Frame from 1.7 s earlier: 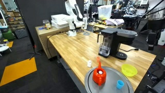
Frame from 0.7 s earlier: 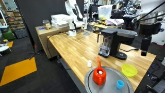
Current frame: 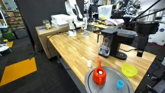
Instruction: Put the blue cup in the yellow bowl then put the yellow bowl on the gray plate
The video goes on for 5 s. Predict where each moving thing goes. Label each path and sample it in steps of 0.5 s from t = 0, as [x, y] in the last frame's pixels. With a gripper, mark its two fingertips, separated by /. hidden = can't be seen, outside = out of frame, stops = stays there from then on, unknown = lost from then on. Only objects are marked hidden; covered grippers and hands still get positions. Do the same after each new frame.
gripper: [141, 51]/[139, 56] [137, 52]/[135, 57] [137, 52]/[135, 57] [133, 57]/[131, 62] [131, 61]/[129, 67] [131, 60]/[129, 67] [131, 69]/[129, 77] [130, 74]/[126, 82] [129, 74]/[126, 82] [130, 74]/[126, 82] [125, 78]/[121, 86]

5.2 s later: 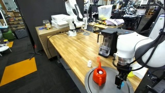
blue cup: [120, 84] [120, 84] [120, 84] [120, 84] [120, 85] [119, 85] [121, 79] [124, 72] [128, 69] [132, 67] [133, 67]
gripper: [124, 80]/[119, 88] [124, 81]/[119, 88] [124, 81]/[119, 88] [124, 82]/[119, 89] [121, 83]/[118, 87] [120, 83]/[118, 86] [121, 80]/[118, 83] [125, 70]/[122, 73] [131, 64]/[128, 66] [136, 65]/[133, 66] [135, 67]/[131, 68]

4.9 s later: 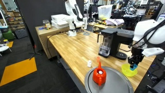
blue cup: [134, 67] [129, 69] [128, 70] [130, 71] stops
gripper: [135, 66]/[132, 67] [130, 68]/[127, 70] [130, 70]/[126, 71] [131, 70]/[128, 72] [133, 70]/[128, 72] [134, 69]/[127, 71] [134, 68]/[127, 70] [136, 70]/[130, 73] [136, 71]/[130, 75] [135, 72]/[130, 77] [129, 68]/[125, 73]

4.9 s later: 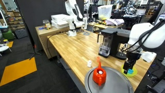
blue cup: [130, 71] [130, 71] [130, 71] [130, 71] [130, 71] [130, 71] [132, 72] [133, 73] [133, 73] [134, 73] [135, 72]
yellow bowl: [129, 70] [129, 70] [129, 70] [129, 70] [129, 70] [129, 70] [129, 71] [130, 72] [131, 73] stops
gripper: [130, 69]/[126, 73] [127, 68]/[123, 73] [127, 69]/[122, 74] [127, 69]/[122, 74] [124, 69]/[119, 74] [126, 70]/[120, 75] [127, 72]/[122, 76] [126, 75]/[124, 77] [126, 75]/[125, 75] [127, 74]/[127, 74] [128, 74]/[128, 74]

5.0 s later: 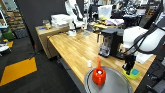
blue cup: [135, 72] [132, 73] [128, 73] hidden hidden hidden hidden hidden hidden hidden hidden
yellow bowl: [132, 73] [129, 74] [127, 75] [124, 77] [120, 81] [120, 84] [123, 88] [124, 89] [123, 87] [119, 85] [119, 85]
gripper: [128, 74]/[128, 74] [128, 78]/[128, 78] [125, 78]/[125, 79] [122, 82]/[122, 82] [118, 86]/[118, 87] [119, 88]/[119, 89] [123, 92]/outside outside [124, 92]/outside [119, 90]/[119, 92] [119, 89]/outside

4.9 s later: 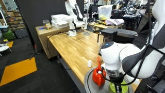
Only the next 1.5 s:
gripper: [119, 89]/outside [118, 84]/outside [126, 76]/[126, 86] [142, 73]/[140, 80]

